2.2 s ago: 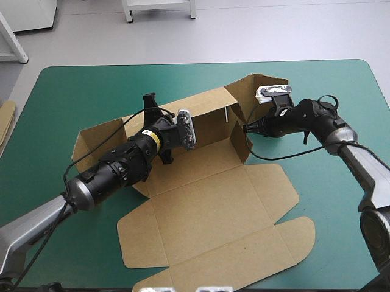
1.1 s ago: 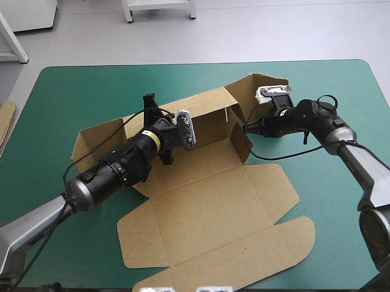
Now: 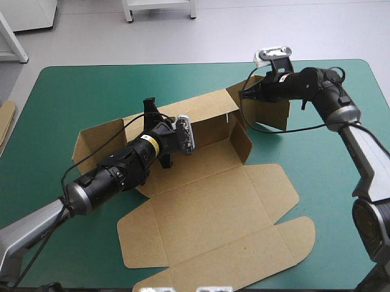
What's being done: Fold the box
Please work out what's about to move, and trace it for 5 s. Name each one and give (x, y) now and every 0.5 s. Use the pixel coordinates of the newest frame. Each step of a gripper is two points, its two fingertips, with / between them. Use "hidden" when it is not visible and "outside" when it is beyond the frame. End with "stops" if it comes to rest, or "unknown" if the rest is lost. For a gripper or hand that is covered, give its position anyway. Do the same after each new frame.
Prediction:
right gripper: (245, 97)/(246, 94) (246, 69)/(247, 67) (243, 71)/(245, 70) (243, 77)/(245, 76) (245, 80)/(248, 79) (244, 81)/(247, 79) (241, 86)/(243, 84) (244, 91)/(246, 90) (247, 96)/(249, 95) (247, 109)/(250, 104) (246, 124)/(250, 115)

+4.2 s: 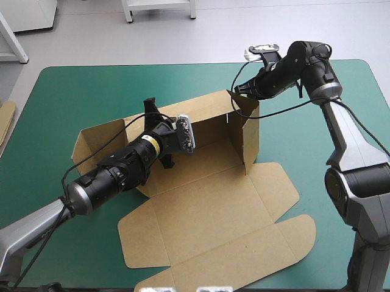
left gripper: (175, 124)/(176, 128) (175, 124)/(176, 128) (175, 124)/(176, 128) (175, 124)/(176, 128) (175, 124)/(176, 128) (175, 124)/(176, 128) (175, 124)/(176, 127) (174, 124)/(176, 127) (174, 123)/(175, 128) (174, 126)/(185, 147) (164, 127)/(182, 154)
right gripper: (248, 98)/(250, 97) (247, 113)/(250, 107) (246, 129)/(250, 118) (245, 143)/(248, 127) (243, 150)/(240, 131) (240, 148)/(235, 132) (232, 146)/(232, 128) (224, 143)/(230, 123) (222, 141)/(232, 127) (223, 140)/(232, 131) (223, 140)/(232, 131)

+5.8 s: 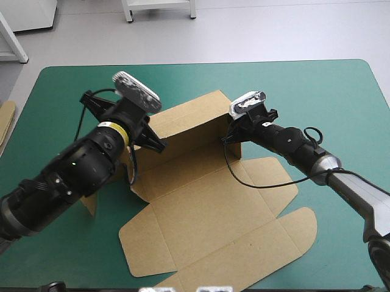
brown cardboard box: (196, 192) (203, 187) (216, 186) (219, 186) (222, 187) (225, 186) (226, 182) (220, 177) stops
left gripper: (129, 109)/(153, 127) (60, 89)/(82, 98) (47, 96)/(50, 97) (51, 99)/(54, 100) (56, 102)/(58, 103) (60, 105)/(62, 105) (60, 105)/(62, 105) (61, 105)/(64, 106) stops
right gripper: (223, 140)/(232, 131) (235, 132)/(241, 128) (247, 127)/(252, 124) (248, 120)/(253, 118) (248, 113)/(254, 112) (249, 107)/(255, 106) (245, 109)/(255, 108) (251, 107)/(262, 107) (247, 101)/(257, 100) (245, 113)/(258, 111) (244, 123)/(258, 120)

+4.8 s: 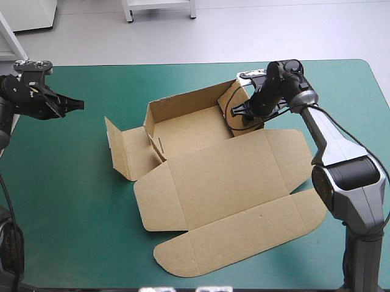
brown cardboard box: (221, 178) (221, 178) (222, 165) (227, 136) (230, 106) (209, 104) (210, 117) (210, 131) (212, 142) (213, 147) (210, 149)
left gripper: (63, 107)/(65, 108) (64, 108)/(66, 108) (66, 107)/(68, 108) (71, 107)/(73, 108) (77, 106)/(78, 107) (115, 97)/(115, 99) (126, 94)/(127, 97) (138, 92)/(139, 95) (145, 91)/(146, 94) stops
right gripper: (244, 123)/(258, 120) (245, 125)/(257, 121) (255, 116)/(262, 113) (275, 90)/(281, 88) (295, 65)/(300, 64) (291, 56)/(295, 54) (278, 69)/(281, 66) (264, 81)/(268, 79) (255, 92)/(259, 91) (253, 98)/(256, 97) (250, 100)/(253, 99)

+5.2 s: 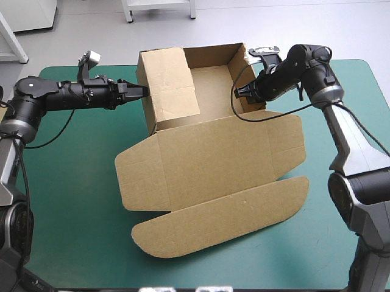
brown cardboard box: (209, 150) (207, 153) (205, 152) (203, 150) (203, 150) (203, 153) (197, 154) (194, 155) (202, 157) (205, 157) (206, 161)
left gripper: (148, 90)/(149, 93) (154, 91)/(155, 94) (150, 94)/(151, 97) (144, 94)/(145, 97) (143, 94)/(144, 97) (149, 97)/(149, 100) (139, 104)/(144, 106) (129, 111)/(139, 113) (127, 115)/(139, 116) (137, 112)/(146, 112) (148, 111)/(154, 112)
right gripper: (248, 102)/(252, 100) (244, 104)/(248, 102) (242, 105)/(245, 104) (242, 104)/(245, 103) (241, 104)/(245, 103) (238, 105)/(242, 104) (234, 106)/(237, 105) (231, 107)/(235, 106) (237, 110)/(241, 108) (243, 111)/(246, 110) (246, 118)/(250, 117)

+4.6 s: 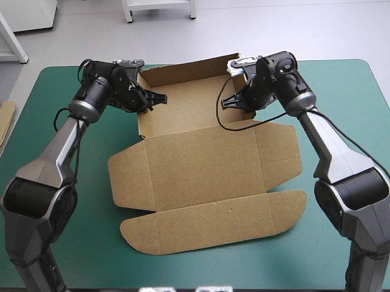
brown cardboard box: (205, 157) (206, 162) (205, 169) (203, 172) (202, 173) (202, 171) stops
left gripper: (139, 111)/(148, 111) (150, 111)/(155, 112) (150, 116)/(156, 117) (150, 119)/(156, 120) (150, 120)/(156, 121) (147, 120)/(162, 122) (147, 115)/(167, 119) (142, 100)/(161, 105) (147, 99)/(158, 108) (143, 129)/(152, 140) (116, 155)/(135, 164)
right gripper: (244, 111)/(247, 110) (247, 119)/(250, 118) (246, 124)/(249, 122) (244, 126)/(247, 125) (243, 127)/(247, 126) (238, 128)/(250, 124) (234, 123)/(252, 119) (234, 106)/(252, 102) (246, 98)/(263, 92) (259, 122)/(261, 102) (250, 127)/(254, 107)

